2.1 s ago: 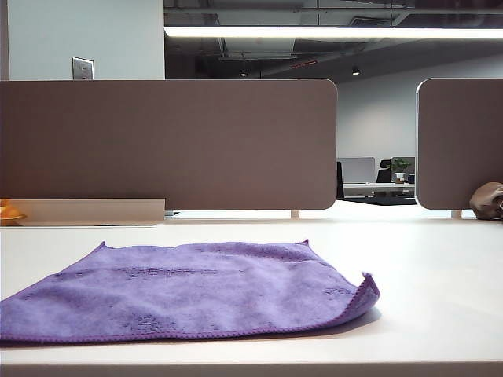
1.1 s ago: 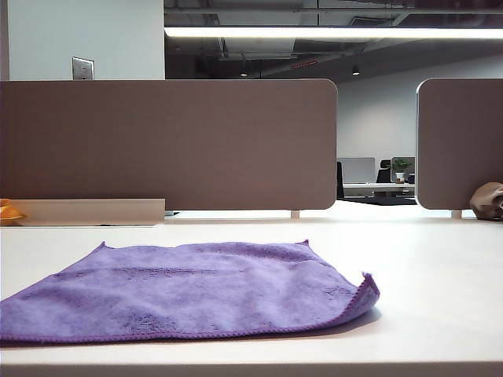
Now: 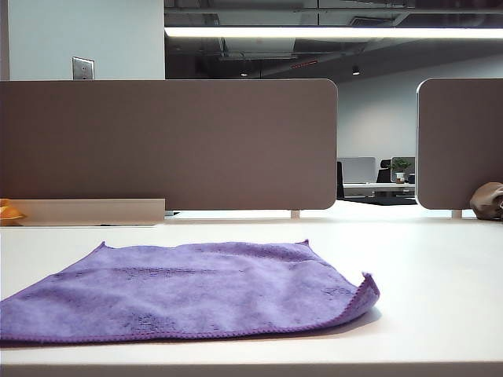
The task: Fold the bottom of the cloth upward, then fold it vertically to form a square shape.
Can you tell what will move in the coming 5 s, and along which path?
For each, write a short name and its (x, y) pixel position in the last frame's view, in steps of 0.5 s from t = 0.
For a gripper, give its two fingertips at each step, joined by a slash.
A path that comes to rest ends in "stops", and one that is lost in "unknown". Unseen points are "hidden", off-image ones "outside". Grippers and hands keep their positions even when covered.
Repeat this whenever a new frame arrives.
robot's left gripper: outside outside outside (71, 53)/(73, 51) (91, 104)/(94, 102) (105, 152)/(111, 149) (109, 188)/(120, 182) (98, 202)/(110, 196) (96, 214)/(108, 207) (95, 217)/(107, 211) (94, 219)/(106, 212)
robot's right gripper: outside outside outside (338, 97)/(340, 98) (327, 135)/(330, 136) (311, 172)/(319, 175) (297, 173)/(309, 181) (296, 189)/(309, 197) (304, 204)/(317, 212) (321, 201)/(334, 206) (330, 210)/(342, 212)

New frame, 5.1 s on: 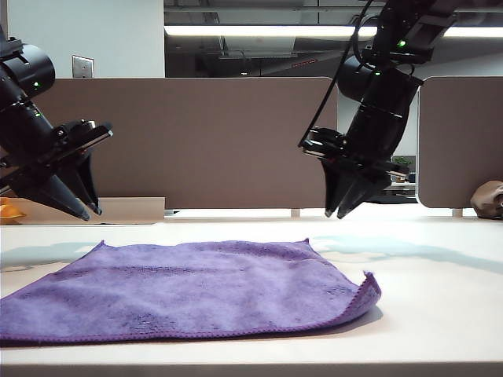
robot's left gripper: (93, 219)/(105, 213) (82, 225)/(94, 218) (96, 233)/(108, 226) (98, 241)/(109, 234) (99, 216)/(110, 209) (92, 232)/(103, 225) (91, 238)/(102, 231) (90, 251)/(102, 243) (96, 221)/(107, 214) (88, 217)/(99, 210) (68, 142)/(79, 134)
robot's right gripper: (327, 217)/(339, 219) (293, 213)/(305, 216) (297, 224)/(310, 227) (297, 223)/(310, 227) (296, 224)/(309, 227) (299, 227)/(312, 230) (299, 227)/(312, 231) (298, 225)/(312, 230) (302, 204)/(315, 208) (322, 203)/(336, 207) (339, 166)/(354, 171)

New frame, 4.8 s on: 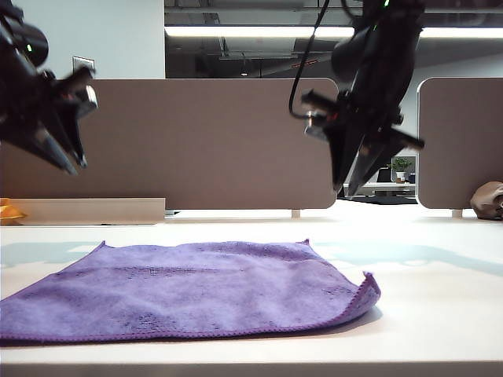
robot's left gripper: (77, 174)/(88, 166) (42, 95)/(53, 85) (8, 120)/(21, 107) outside outside outside outside outside outside outside/(23, 309) (3, 326)/(17, 315)
robot's right gripper: (336, 192)/(351, 197) (351, 124)/(366, 130) (389, 161)/(407, 171) (383, 214)/(402, 226) (374, 237)/(395, 251) (355, 254)/(385, 276) (356, 268)/(386, 289) (356, 270)/(387, 291) (355, 269)/(386, 291) (356, 270)/(387, 291) (365, 276)/(378, 285)

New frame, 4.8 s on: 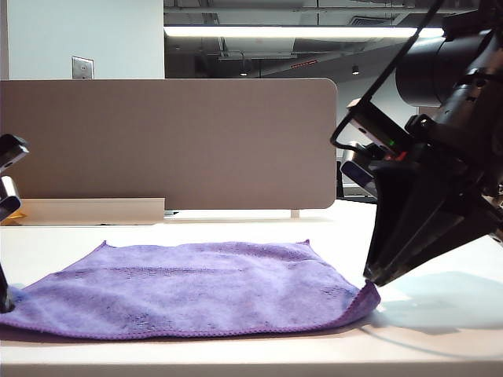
purple cloth: (193, 292) (192, 292) (191, 292) (191, 292) (191, 291) (197, 276) (192, 243) (194, 230) (199, 232) (196, 247) (189, 255)
robot's left gripper: (0, 329)/(20, 312) (5, 325)/(18, 314) (6, 324)/(19, 312) (6, 324)/(19, 312) (10, 320)/(17, 315) (51, 255)/(57, 248) (75, 175)/(79, 172) (85, 179)/(89, 176) (105, 156)/(108, 153) (106, 170)/(123, 153) (118, 171)/(121, 167)
robot's right gripper: (366, 277)/(376, 284) (363, 275)/(391, 294) (341, 289)/(381, 320) (326, 292)/(338, 302) (330, 295)/(334, 299) (299, 242)/(302, 245) (279, 193)/(282, 195) (285, 171)/(287, 174) (274, 161)/(276, 163) (278, 162)/(292, 175) (277, 159)/(279, 162)

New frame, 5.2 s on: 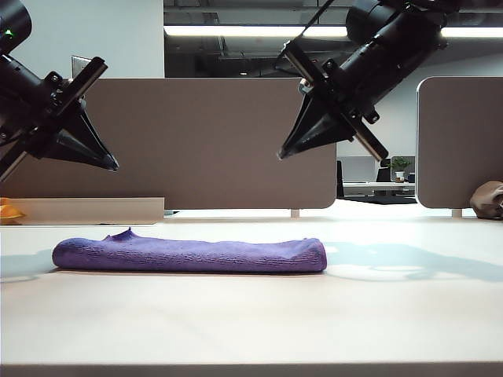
purple cloth: (189, 255) (189, 255) (189, 255) (189, 255) (189, 256) (191, 256) (189, 255) (189, 256) (196, 257) (210, 263) (231, 273)
robot's left gripper: (120, 167)/(122, 165) (96, 193)/(99, 191) (84, 201)/(87, 198) (83, 203)/(86, 201) (77, 209)/(85, 203) (75, 212)/(82, 207) (75, 212)/(82, 207) (68, 215)/(76, 210) (68, 215)/(76, 210) (75, 212)/(83, 207) (54, 164)/(60, 159)
robot's right gripper: (280, 158)/(282, 160) (298, 190)/(301, 192) (312, 224)/(315, 226) (312, 243)/(315, 245) (317, 260)/(320, 262) (320, 279)/(327, 282) (292, 224)/(324, 239) (307, 254)/(321, 260) (320, 262)/(324, 264) (329, 275)/(333, 276) (379, 325)/(383, 327)

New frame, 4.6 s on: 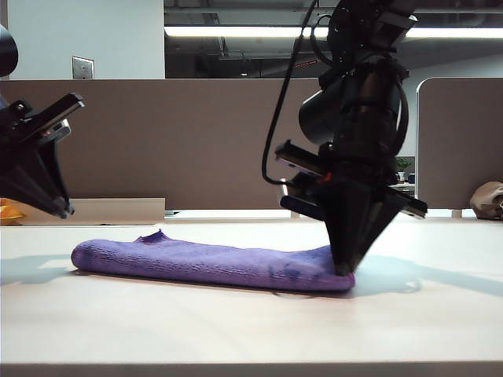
purple cloth: (213, 264) (235, 275) (242, 284) (215, 288) (207, 287) stops
robot's left gripper: (70, 218)/(78, 213) (48, 148)/(54, 144) (36, 128)/(43, 123) (25, 126)/(32, 120) (21, 127)/(27, 121) (15, 104)/(22, 98) (19, 112)/(26, 105) (55, 159)/(63, 150) (127, 197)/(147, 178) (131, 221)/(150, 204) (110, 239)/(131, 223)
robot's right gripper: (340, 280)/(344, 281) (371, 317)/(376, 318) (285, 325)/(290, 326) (165, 315)/(170, 318) (108, 291)/(145, 313) (141, 267)/(194, 295) (241, 236)/(280, 250) (286, 231)/(321, 244) (277, 223)/(318, 245) (303, 233)/(351, 255) (309, 263)/(359, 283)

